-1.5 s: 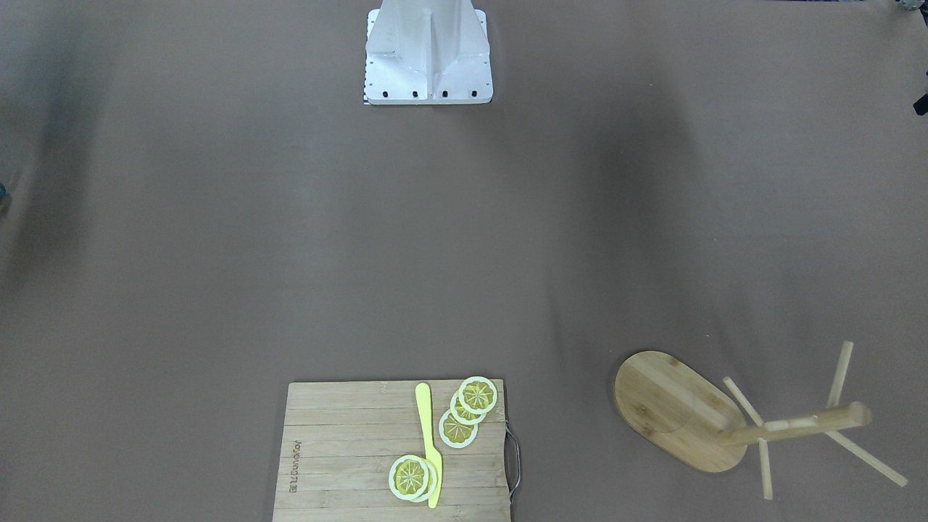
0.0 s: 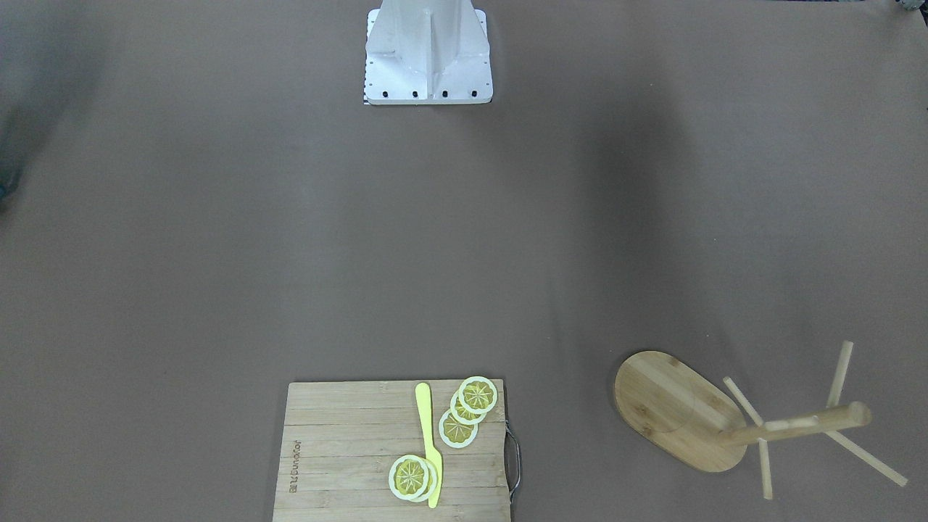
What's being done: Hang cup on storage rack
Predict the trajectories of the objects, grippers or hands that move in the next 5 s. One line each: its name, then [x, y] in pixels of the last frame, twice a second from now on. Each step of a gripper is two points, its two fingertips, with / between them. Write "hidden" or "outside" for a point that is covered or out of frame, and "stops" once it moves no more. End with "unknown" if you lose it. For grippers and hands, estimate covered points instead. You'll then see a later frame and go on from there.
blue mug: [1, 190] [1, 190] [1, 190] [1, 192] [1, 199] [1, 220] [1, 252] [14, 274] [107, 271] [214, 265] [321, 258]
robot's right gripper: outside outside outside outside outside outside outside outside [48, 254]/[47, 253] [202, 248]/[201, 247] [305, 227]/[304, 226]

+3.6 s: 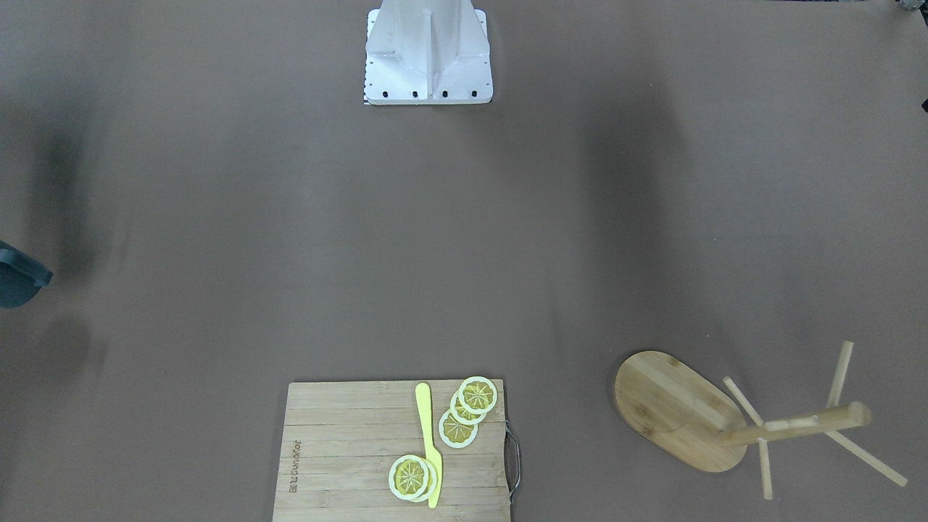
blue mug: [16, 277] [123, 270] [231, 264] [338, 257] [404, 254] [465, 251] stops
robot's left gripper: outside/[926, 112] outside/[927, 114] outside/[927, 114] outside/[927, 114] outside/[923, 113] outside/[919, 115] outside/[919, 117] outside/[919, 117] outside/[919, 117] outside/[891, 128] [863, 185]/[806, 145]
robot's right gripper: outside [70, 256]/[69, 254] [221, 244]/[220, 242] [319, 227]/[318, 225] [411, 225]/[410, 224] [451, 223]/[450, 222] [454, 224]/[453, 221] [463, 238]/[443, 212] [433, 263]/[397, 223] [284, 289]/[239, 253] [117, 311]/[54, 288]

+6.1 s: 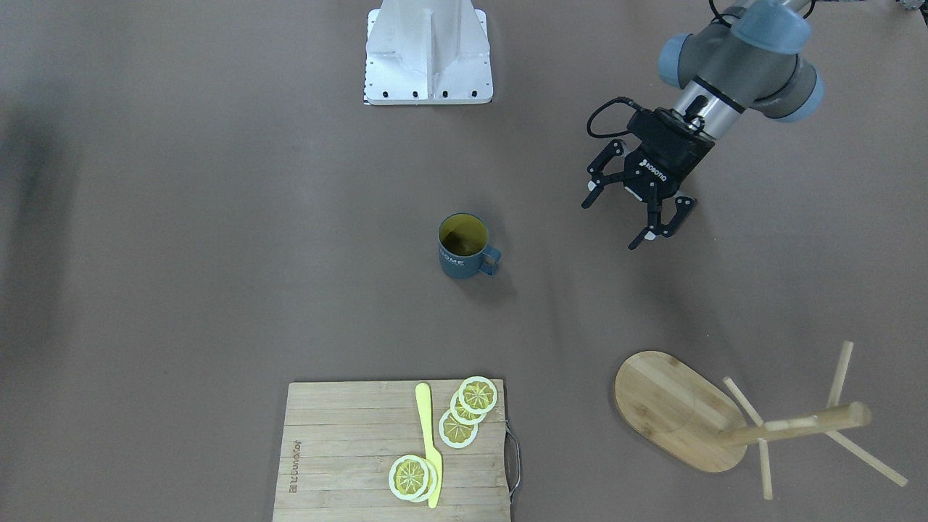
robot's left gripper: [632, 246]/[589, 209] [595, 278]/[556, 242] [552, 284]/[517, 252] [532, 269]/[497, 239] [516, 258]/[485, 232] [517, 264]/[487, 241] [524, 273]/[495, 251] [534, 287]/[504, 266] [538, 312]/[509, 288] [537, 310]/[510, 284] [525, 300]/[501, 273]

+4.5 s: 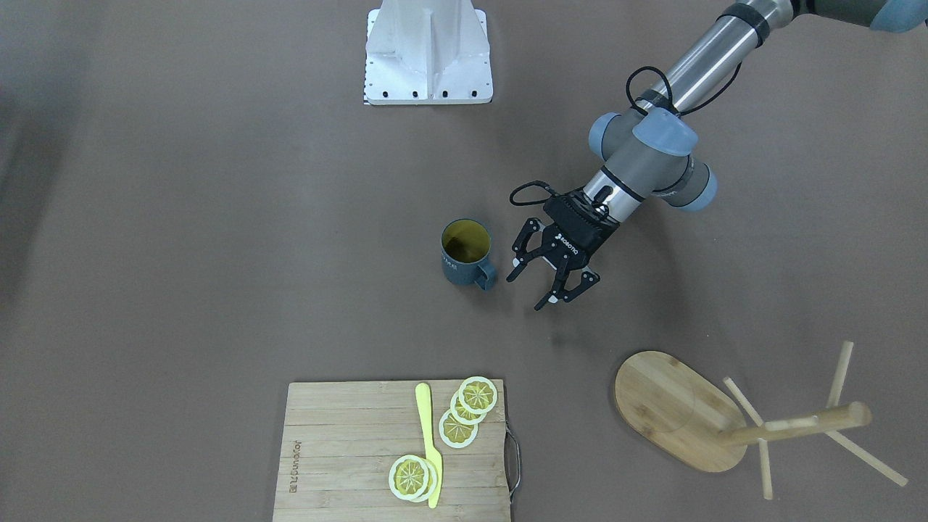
blue mug: [467, 254] [467, 254] [467, 254] [466, 253] [465, 253] [463, 252] [460, 250] [457, 248] [453, 246] stops
robot's left gripper: [536, 309]/[510, 283] [524, 299]/[500, 273] [516, 293]/[494, 268] [511, 291]/[492, 268] [503, 288]/[485, 267] [499, 288]/[482, 267] [495, 287]/[480, 269] [493, 286]/[476, 265] [488, 282]/[473, 263] stops

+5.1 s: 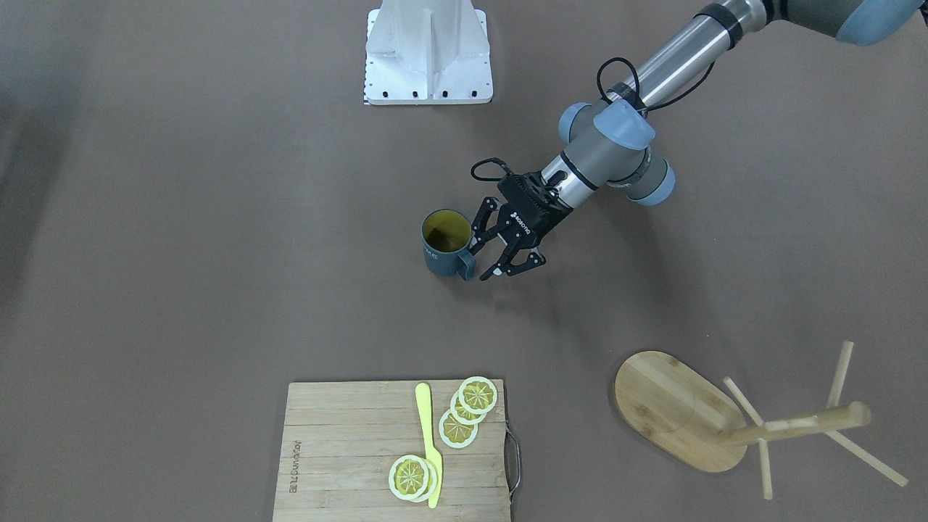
robot's left gripper: [481, 279]/[466, 259] [488, 280]/[468, 253] [488, 279]/[469, 253] [485, 277]/[470, 257] [478, 272]/[465, 254] [474, 270]/[464, 256] [471, 268]/[465, 259] [467, 263]/[465, 261] [468, 267]/[467, 265] [461, 257]/[459, 255] [451, 250]/[450, 249]

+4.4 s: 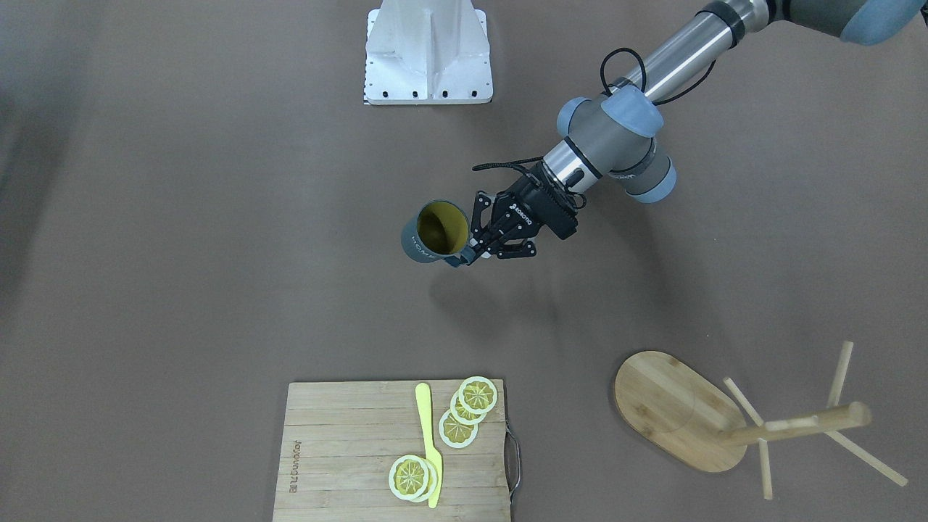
blue mug: [436, 233] [445, 248] [453, 263] [499, 302] [578, 363] [643, 406] [675, 412] [707, 421] [739, 430] [759, 436] [764, 436]
robot's left gripper: [464, 261]/[463, 260] [453, 250]/[451, 249] [452, 257]/[452, 256] [495, 298]/[496, 299] [562, 357]/[564, 358] [607, 381]/[609, 383] [631, 381]/[634, 382] [663, 388]/[666, 389] [698, 404]/[701, 406] [711, 409]/[713, 410] [716, 408]/[719, 410]

